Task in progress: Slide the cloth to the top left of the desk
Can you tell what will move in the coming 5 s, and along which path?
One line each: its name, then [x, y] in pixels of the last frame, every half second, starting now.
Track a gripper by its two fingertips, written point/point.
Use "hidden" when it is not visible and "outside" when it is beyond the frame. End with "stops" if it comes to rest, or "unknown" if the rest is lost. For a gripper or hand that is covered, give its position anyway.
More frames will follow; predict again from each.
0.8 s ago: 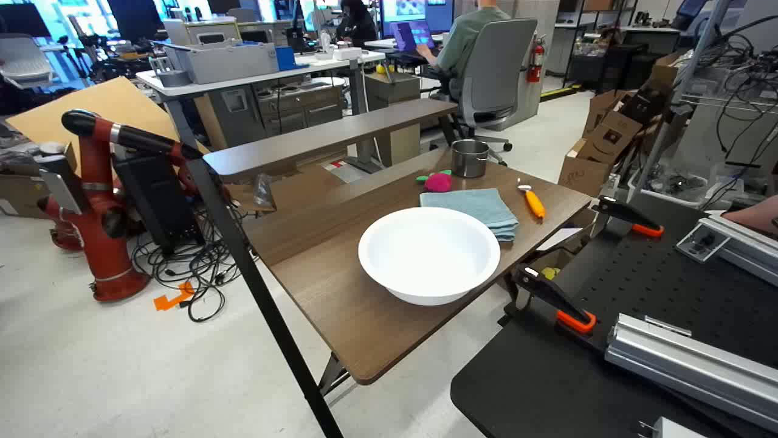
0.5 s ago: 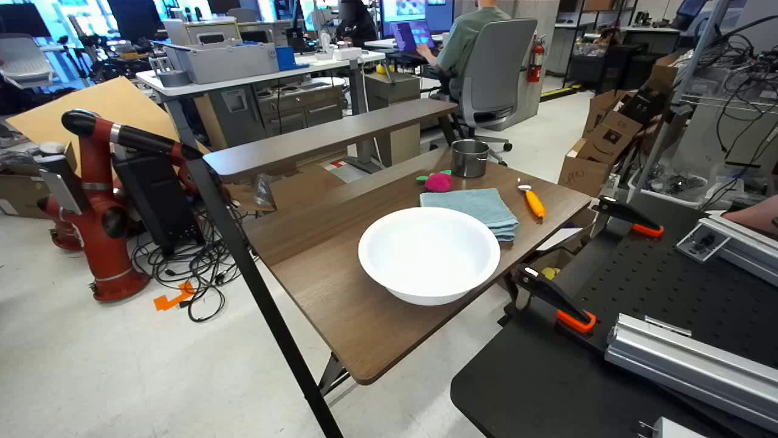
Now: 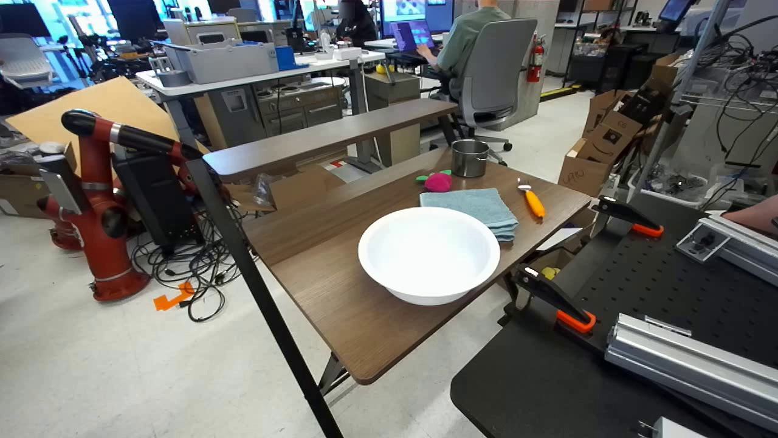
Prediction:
folded blue-grey cloth: [467, 213] [467, 213] [467, 213] [467, 213] [467, 213] [467, 213] [467, 213] [466, 213] [464, 212] [453, 210] [440, 208]
gripper: [664, 32]/[668, 20] [611, 64]/[605, 57] [556, 93]/[543, 90] [513, 129]/[496, 132] [495, 163]/[477, 173] [493, 184]/[475, 199] [495, 198]/[477, 216] [492, 199]/[474, 217] [486, 203]/[468, 221] [476, 200]/[457, 217] [464, 199]/[444, 216]

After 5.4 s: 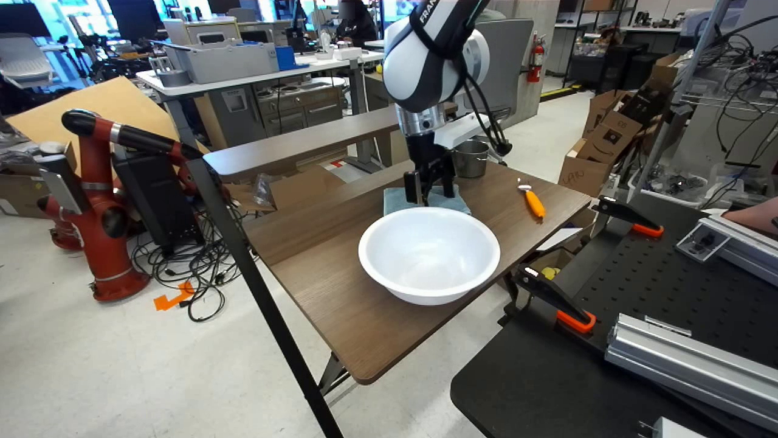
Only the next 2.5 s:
folded blue-grey cloth: [424, 207] [407, 206] [387, 207] [371, 209] stops
gripper: [449, 199]/[427, 217] [434, 196]/[411, 213] [415, 197]/[390, 214] [399, 198]/[372, 215] [387, 198]/[357, 216] [377, 190]/[347, 207]

